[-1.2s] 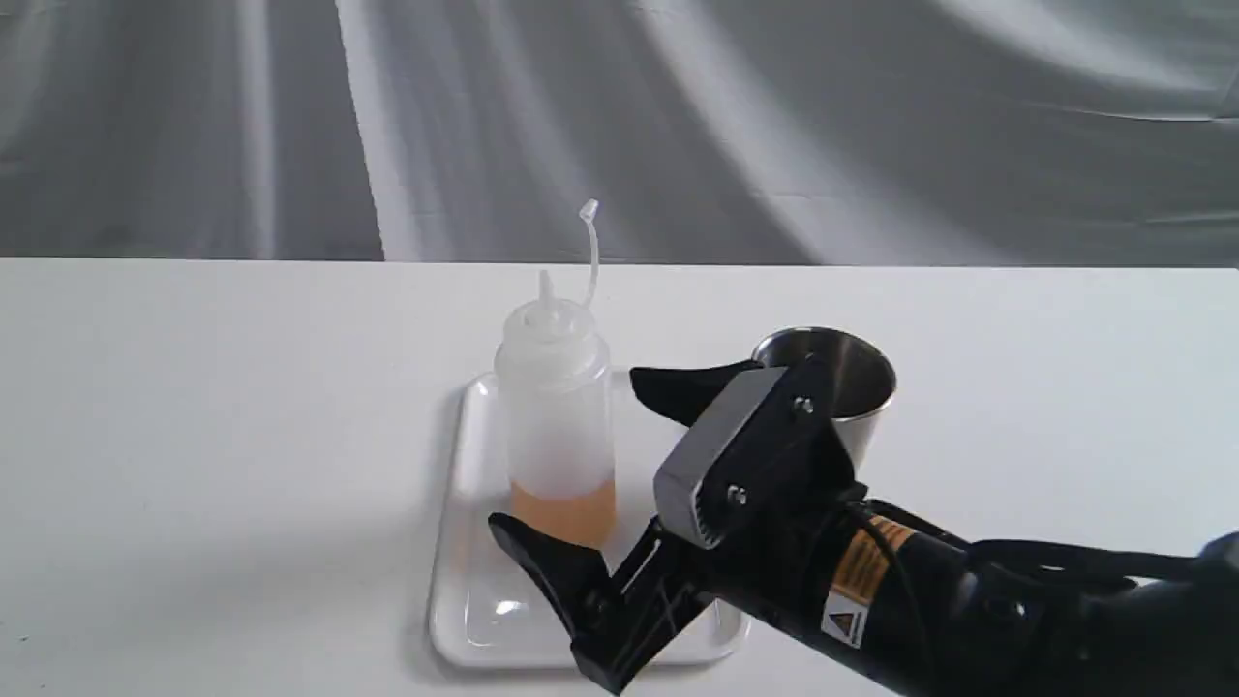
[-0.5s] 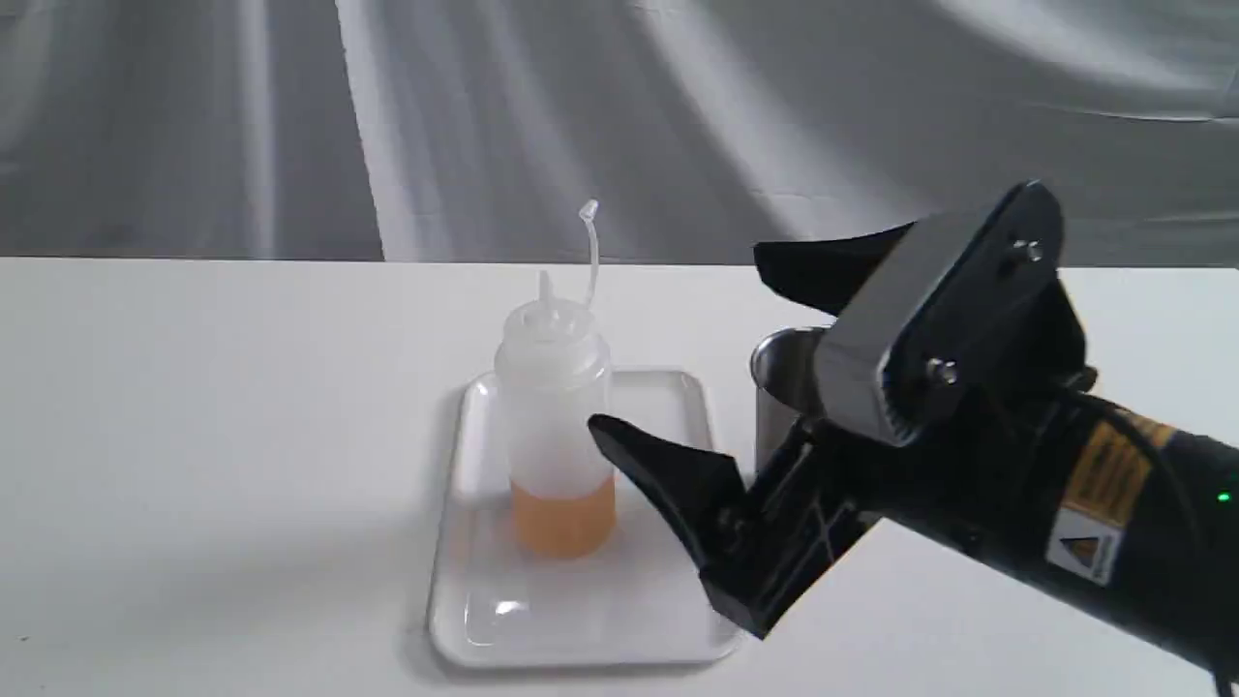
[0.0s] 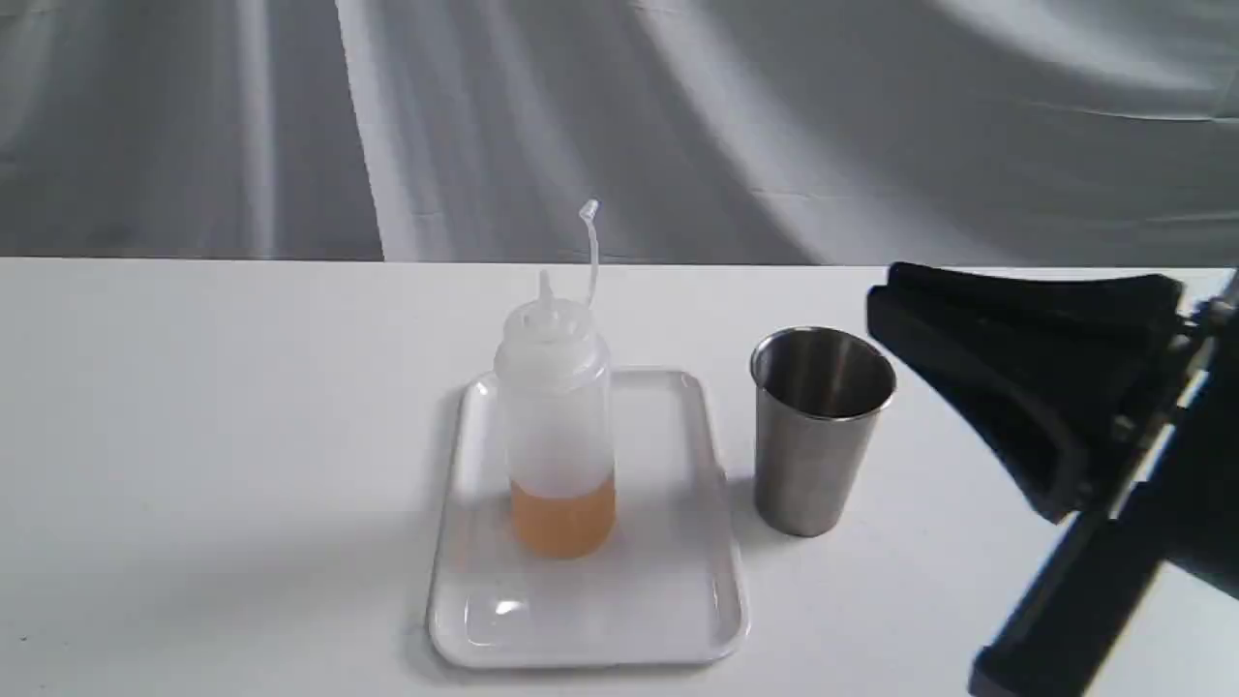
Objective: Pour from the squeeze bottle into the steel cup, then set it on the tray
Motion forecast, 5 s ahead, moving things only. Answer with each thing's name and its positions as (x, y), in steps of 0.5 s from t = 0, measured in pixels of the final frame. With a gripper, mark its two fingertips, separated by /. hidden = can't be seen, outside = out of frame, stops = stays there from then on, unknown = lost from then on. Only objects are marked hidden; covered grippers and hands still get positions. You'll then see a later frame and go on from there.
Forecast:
robot's right gripper: (899, 292)/(904, 286) outside outside outside outside outside outside outside outside outside outside

